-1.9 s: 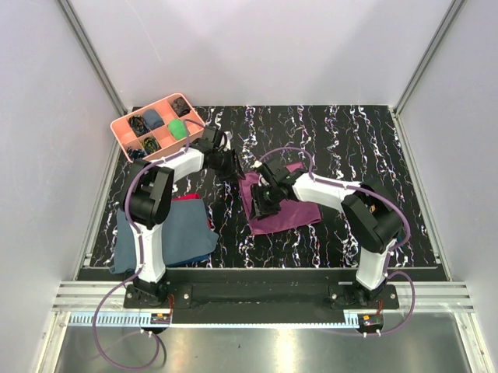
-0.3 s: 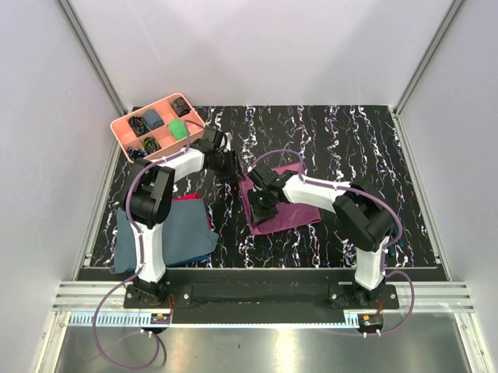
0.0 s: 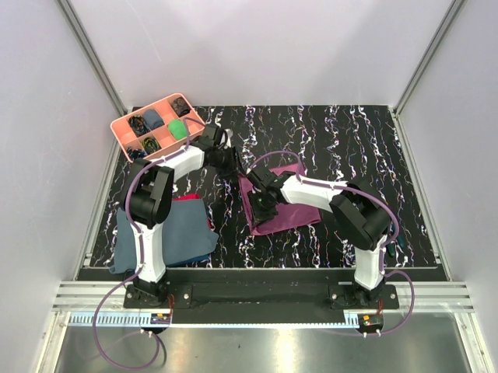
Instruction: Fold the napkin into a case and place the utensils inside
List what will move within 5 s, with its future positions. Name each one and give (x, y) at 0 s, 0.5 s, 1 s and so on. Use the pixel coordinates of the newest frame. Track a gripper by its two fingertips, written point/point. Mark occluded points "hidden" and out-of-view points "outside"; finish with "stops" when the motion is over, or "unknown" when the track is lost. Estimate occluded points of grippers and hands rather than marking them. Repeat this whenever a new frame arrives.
robot's left gripper: (238, 177)/(245, 175) (239, 174)/(246, 172) (237, 172)/(245, 170) (239, 176)/(245, 174) (242, 174)/(243, 174) (241, 175)/(243, 174) (242, 175)/(242, 175) (237, 175)/(241, 174) (227, 176)/(241, 173) (253, 218)/(256, 218) (245, 223)/(247, 223)
robot's right gripper: (253, 225)/(257, 224) (255, 224)/(255, 224) (255, 223)/(255, 223) (254, 222)/(254, 222) (253, 220)/(253, 220) (251, 220)/(252, 220) (250, 224)/(250, 224) (240, 226)/(247, 225) (278, 202)/(293, 205) (302, 223)/(314, 229) (307, 224)/(312, 226)

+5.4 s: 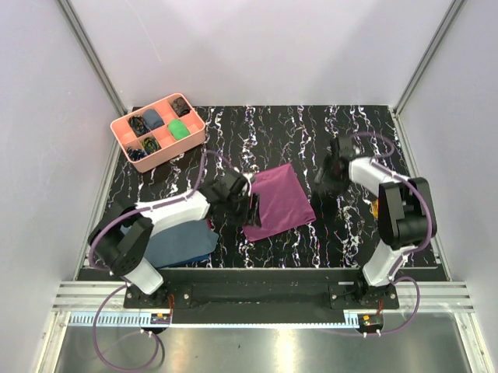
magenta cloth napkin: (272, 201) (272, 201) (272, 201) (268, 199) (279, 204) (285, 206) stops
robot's left gripper: (247, 224)/(261, 225) (232, 161)/(249, 162) (225, 181)/(241, 184) (229, 187)/(232, 188) (252, 229)/(256, 228) (251, 218)/(263, 215) (257, 184)/(257, 183) (250, 191)/(250, 191) (248, 195)/(248, 195) (249, 195)/(249, 195) (254, 203)/(254, 203)
robot's right gripper: (317, 183)/(333, 191) (309, 185)/(329, 195) (305, 216)/(315, 224) (303, 209)/(306, 213) (304, 162)/(315, 169) (307, 175)/(324, 182) (264, 199)/(267, 201) (251, 203)/(253, 204) (250, 215)/(251, 216) (254, 224)/(256, 226) (250, 240)/(252, 241)

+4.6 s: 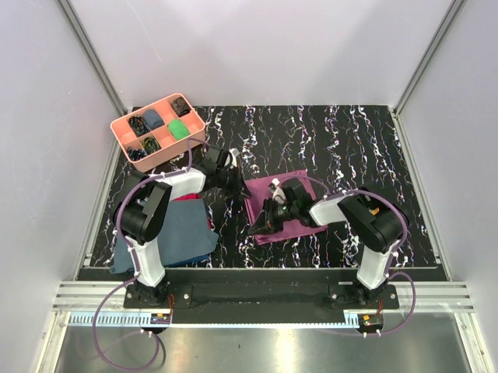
robot's left gripper: (251, 196)/(251, 196) (254, 204)/(254, 204) (269, 216)/(269, 216) (263, 239)/(263, 239) (261, 242)/(262, 242) (266, 239)/(266, 239) (262, 249)/(262, 249) (263, 256)/(263, 256) (277, 258)/(277, 258) (261, 225)/(262, 225) (227, 207)/(229, 207)
robot's right gripper: (250, 232)/(252, 233) (252, 239)/(255, 241) (305, 203)/(319, 214) (326, 216)/(337, 225) (322, 222)/(332, 230) (322, 224)/(327, 228) (323, 225)/(324, 226) (317, 217)/(317, 217) (313, 206)/(313, 206) (284, 201)/(284, 201) (252, 186)/(252, 186)

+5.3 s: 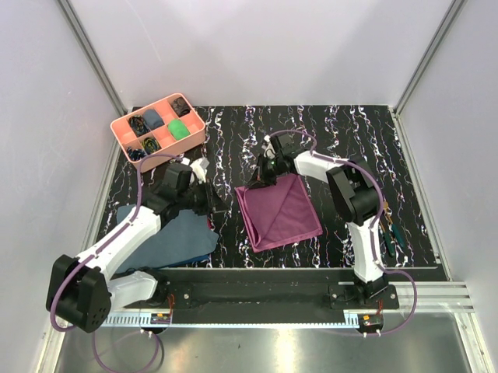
robot's left gripper: (226, 208)/(228, 208) (227, 211)/(229, 211) (234, 205)/(237, 204) (256, 188)/(257, 187) (277, 219)/(278, 219) (271, 227)/(272, 227) (258, 243)/(259, 243) (253, 240)/(258, 241) (251, 243)/(256, 243) stops
robot's right gripper: (247, 188)/(247, 188) (242, 188)/(243, 188) (238, 181)/(247, 185) (284, 171)/(286, 173) (289, 179)/(290, 179) (289, 177)/(290, 177) (289, 181)/(289, 181) (290, 179)/(293, 182) (291, 206)/(294, 208) (289, 218)/(291, 220) (287, 219)/(290, 220)

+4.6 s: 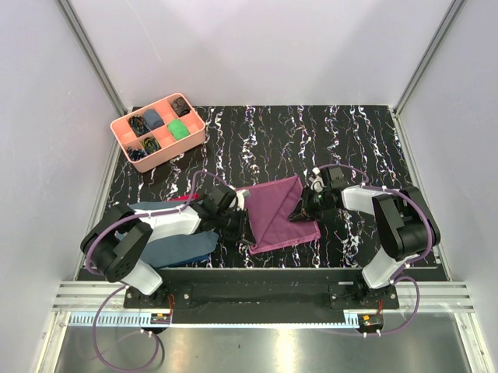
robot's left gripper: (254, 243)/(256, 243) (255, 244)/(259, 243) (255, 245)/(255, 245) (251, 246)/(251, 246) (250, 250)/(250, 250) (252, 247)/(254, 247) (235, 225)/(248, 223) (228, 191)/(240, 186) (229, 195)/(240, 189) (232, 193)/(237, 191) (234, 191)/(235, 191)
robot's right gripper: (288, 218)/(290, 220) (287, 219)/(289, 221) (287, 222)/(289, 223) (291, 224)/(293, 226) (296, 224)/(297, 225) (299, 216)/(300, 217) (302, 201)/(309, 204) (257, 211)/(272, 209) (253, 217)/(269, 214) (243, 219)/(256, 216) (241, 235)/(251, 229)

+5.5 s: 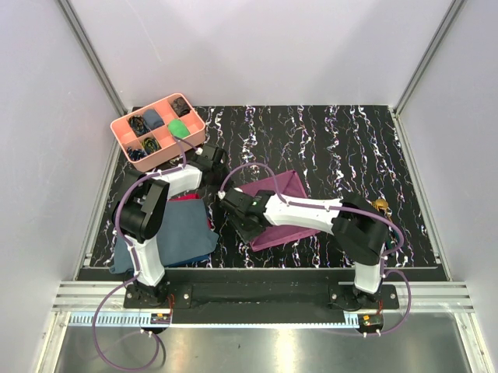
magenta cloth napkin: (276, 211) (276, 211) (278, 209) (279, 208) (280, 207) (270, 206) (260, 206) (243, 200) (218, 180) (251, 206) (261, 204)
robot's left gripper: (235, 191)/(236, 191) (236, 191)/(236, 190) (235, 191)/(240, 188) (234, 193)/(243, 188) (234, 194)/(241, 190) (238, 193)/(243, 190) (237, 192)/(237, 192) (208, 160)/(208, 160) (245, 149)/(245, 149) (291, 170)/(291, 170) (282, 145)/(282, 145)
robot's right gripper: (245, 241)/(252, 236) (248, 248)/(256, 242) (255, 241)/(256, 241) (253, 236)/(253, 236) (257, 232)/(257, 232) (252, 230)/(252, 230) (252, 229)/(252, 229) (213, 213)/(213, 213) (247, 206)/(247, 206) (282, 221)/(282, 221) (283, 200)/(283, 200)

